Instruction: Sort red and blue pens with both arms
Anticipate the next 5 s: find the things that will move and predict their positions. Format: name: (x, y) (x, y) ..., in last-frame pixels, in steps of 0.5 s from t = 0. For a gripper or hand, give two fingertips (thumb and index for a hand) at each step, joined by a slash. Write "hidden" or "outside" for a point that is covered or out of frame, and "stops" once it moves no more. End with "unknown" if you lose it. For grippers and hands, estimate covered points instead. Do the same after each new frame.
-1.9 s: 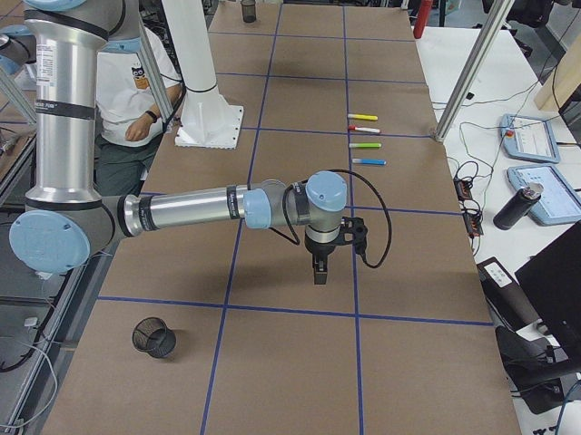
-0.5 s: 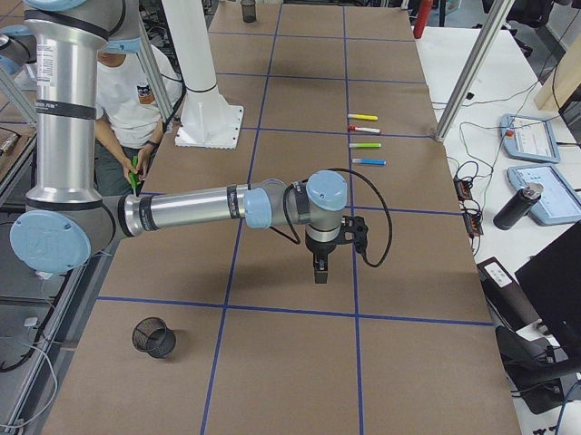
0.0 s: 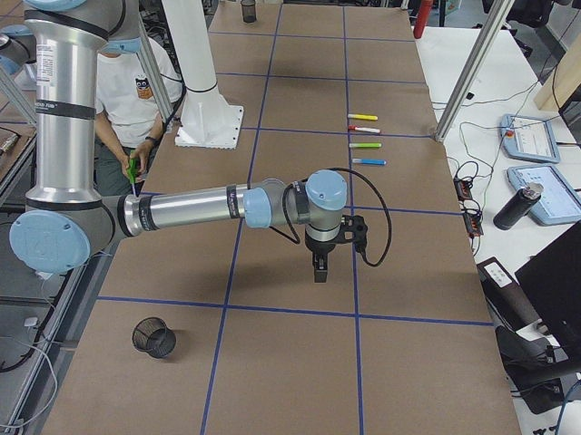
hand on the left: (131, 167)/(127, 177) (126, 165)/(124, 175) (121, 164)/(120, 173) (116, 162)/(117, 170) outside outside outside outside outside outside outside
robot's left gripper: (334, 0)/(331, 7) (341, 17)/(337, 24) (349, 42)/(344, 50) (357, 65)/(352, 73) (367, 85)/(361, 95) (377, 101)/(371, 112) (377, 113)/(372, 124) (376, 123)/(372, 133) (377, 125)/(374, 134) (377, 127)/(374, 136) (375, 129)/(373, 137)

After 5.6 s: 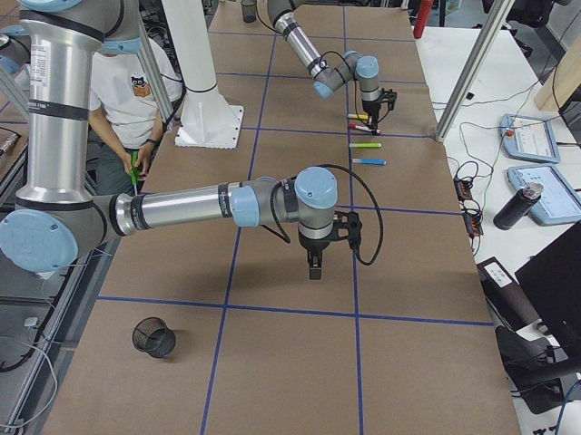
red and white pen: (364, 129) (358, 105) (353, 81) (347, 56) hidden hidden hidden hidden hidden hidden hidden
hand on the right: (137, 164)/(141, 174) (137, 164)/(141, 174) (136, 164)/(141, 174) (136, 164)/(141, 174) (136, 164)/(140, 174) (136, 164)/(140, 174) (136, 163)/(140, 174) (133, 161)/(139, 176) (131, 157)/(137, 174) (129, 153)/(135, 173) (129, 151)/(134, 172)
robot's left gripper: (374, 132)/(373, 135) (379, 125)/(379, 127) (371, 100)/(370, 102) (360, 68)/(360, 70) (345, 33)/(345, 35) (325, 7)/(325, 8) outside outside outside outside outside
robot's right gripper: (314, 245)/(315, 275) (316, 244)/(317, 274) (321, 243)/(323, 273) (323, 244)/(325, 273) (324, 244)/(326, 274) (326, 243)/(329, 273) (329, 241)/(331, 270) (336, 228)/(337, 256) (335, 227)/(336, 254) (334, 229)/(335, 257) (334, 232)/(335, 259)

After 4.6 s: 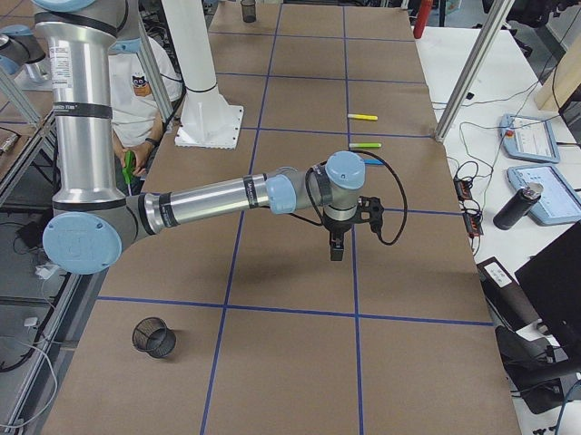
robot's right gripper: (334, 230)/(335, 258) (334, 232)/(335, 260) (334, 236)/(335, 263) (334, 237)/(335, 264) (334, 237)/(335, 265) (333, 239)/(334, 266) (333, 241)/(334, 268) (335, 237)/(336, 265) (340, 231)/(342, 258) (348, 212)/(349, 238) (347, 179)/(346, 202)

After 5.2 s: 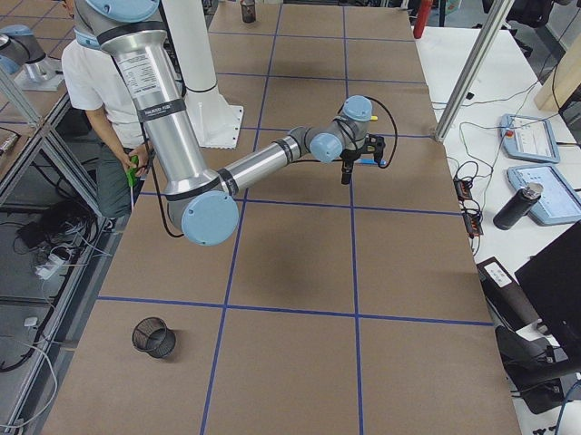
blue pen: (369, 162) (369, 162) (369, 162) (369, 162) (369, 162) (370, 160) (373, 156) (376, 157) (374, 178) (367, 205) (341, 245)
robot's left gripper: (347, 2)/(350, 4) (354, 7)/(356, 11) (354, 9)/(355, 13) (354, 10)/(353, 16) (355, 7)/(353, 13) (355, 5)/(354, 12) (356, 4)/(355, 10) stops
robot's right gripper: (346, 168)/(345, 189) (359, 156)/(357, 174) (371, 153)/(369, 170) (373, 153)/(371, 169) (374, 156)/(374, 170) (375, 159)/(375, 168) (376, 160)/(377, 164) (383, 156)/(383, 160) (379, 177)/(379, 180) (381, 209)/(382, 213) (364, 244)/(364, 249)

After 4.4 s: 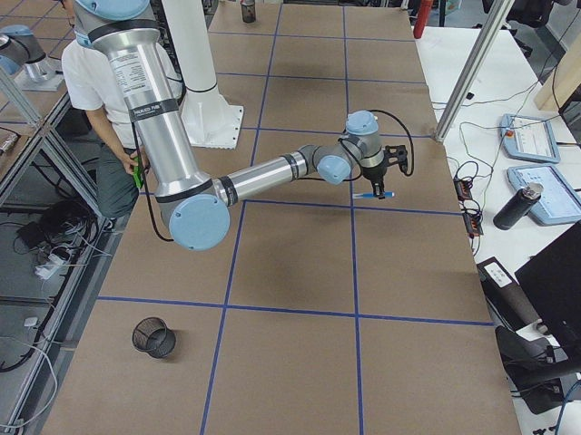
blue pen: (373, 195) (347, 235) (318, 275) (253, 309) (186, 335) (156, 343) (149, 340) (152, 336) (153, 333) stops
robot's right gripper: (382, 199)/(383, 203) (370, 235)/(371, 240) (328, 271)/(328, 277) (261, 307)/(259, 314) (196, 332)/(193, 339) (169, 346)/(165, 353) (162, 340)/(158, 347) (162, 337)/(158, 344) (164, 326)/(161, 333) stops

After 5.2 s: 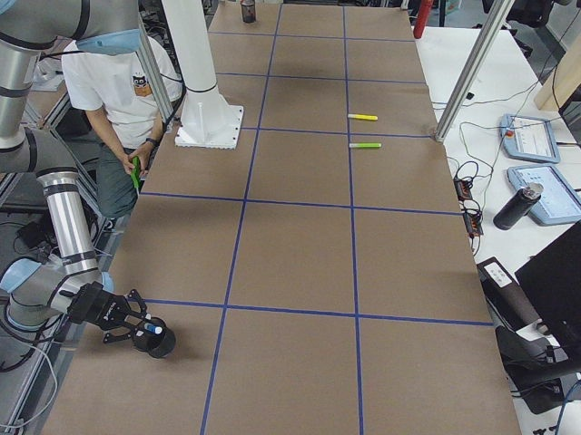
robot's left gripper: outside outside outside outside outside outside/(353, 3) outside/(349, 5) outside/(342, 7) (338, 1)/(336, 8) (332, 0)/(331, 7) outside/(329, 6)
robot's right gripper: (160, 327)/(157, 334) (163, 321)/(152, 342) (185, 322)/(169, 359) (253, 326)/(241, 367) (318, 295)/(312, 331) (332, 266)/(334, 297) (319, 258)/(324, 287) (315, 253)/(320, 282) (315, 250)/(319, 278) stops

